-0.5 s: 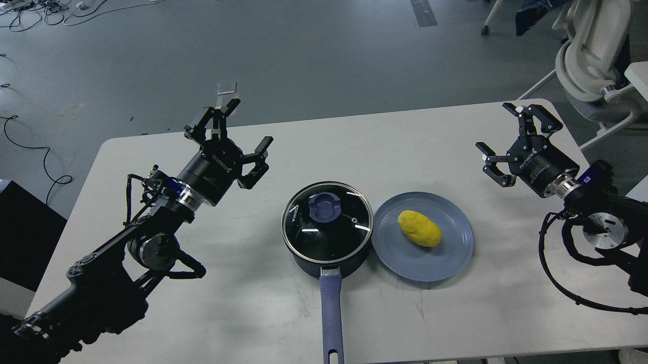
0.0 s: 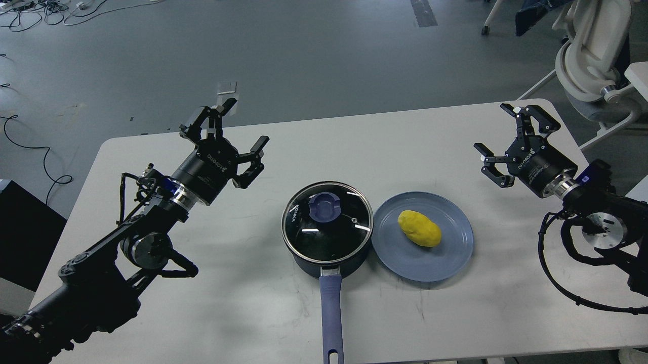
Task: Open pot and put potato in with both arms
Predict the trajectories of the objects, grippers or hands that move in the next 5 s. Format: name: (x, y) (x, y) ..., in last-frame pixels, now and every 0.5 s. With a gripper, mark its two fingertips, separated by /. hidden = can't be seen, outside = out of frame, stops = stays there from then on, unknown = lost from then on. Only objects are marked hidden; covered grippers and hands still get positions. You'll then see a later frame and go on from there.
glass lid with blue knob: (327, 222) (327, 222) (327, 222) (327, 222) (327, 222) (327, 220) (310, 211) (205, 213) (176, 245) (173, 258) (174, 262)
robot's left gripper: (233, 99)/(265, 133) (255, 52)/(270, 91) (355, 170)/(332, 151) (350, 219)/(329, 185) (349, 224)/(328, 192) (343, 223)/(333, 209) (336, 197)/(330, 186) (211, 199)/(203, 190) (180, 246)/(171, 239) (185, 259)/(165, 246) (189, 224)/(160, 214)
robot's right gripper: (501, 106)/(475, 142) (499, 103)/(474, 140) (501, 106)/(477, 143) (500, 108)/(476, 145) (499, 109)/(475, 146) (499, 109)/(476, 146) (498, 109)/(475, 146) (498, 108)/(475, 145) (497, 108)/(474, 145) (498, 108)/(475, 146) (515, 96)/(493, 135)

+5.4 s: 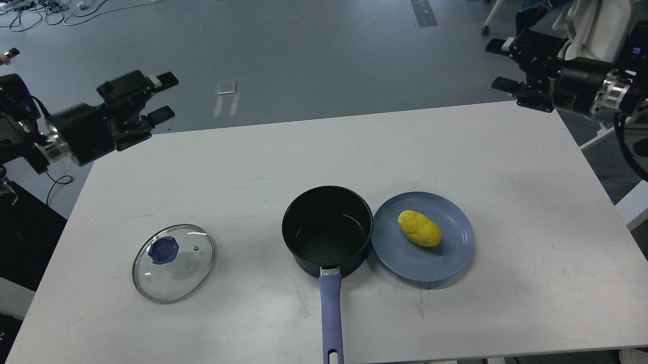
yellow potato: (419, 229) (419, 229) (419, 229) (420, 223) (422, 217) (396, 175) (327, 181) (324, 202) (322, 223) (313, 238) (313, 241)
robot's left gripper: (174, 75)/(174, 108) (124, 30)/(163, 77) (125, 30)/(164, 76) (122, 25)/(163, 72) (123, 25)/(164, 72) (119, 20)/(161, 68) (120, 21)/(162, 68) (121, 22)/(162, 70) (120, 22)/(162, 69) (120, 22)/(162, 69) (133, 36)/(173, 81)
robot's right gripper: (485, 48)/(490, 84) (414, 180)/(441, 165) (407, 237)/(426, 208) (406, 244)/(423, 216) (419, 239)/(422, 233) (394, 168)/(399, 162) (313, 199)/(320, 191) (319, 230)/(331, 217) (316, 232)/(339, 207) (293, 87)/(325, 87) outside/(451, 45)

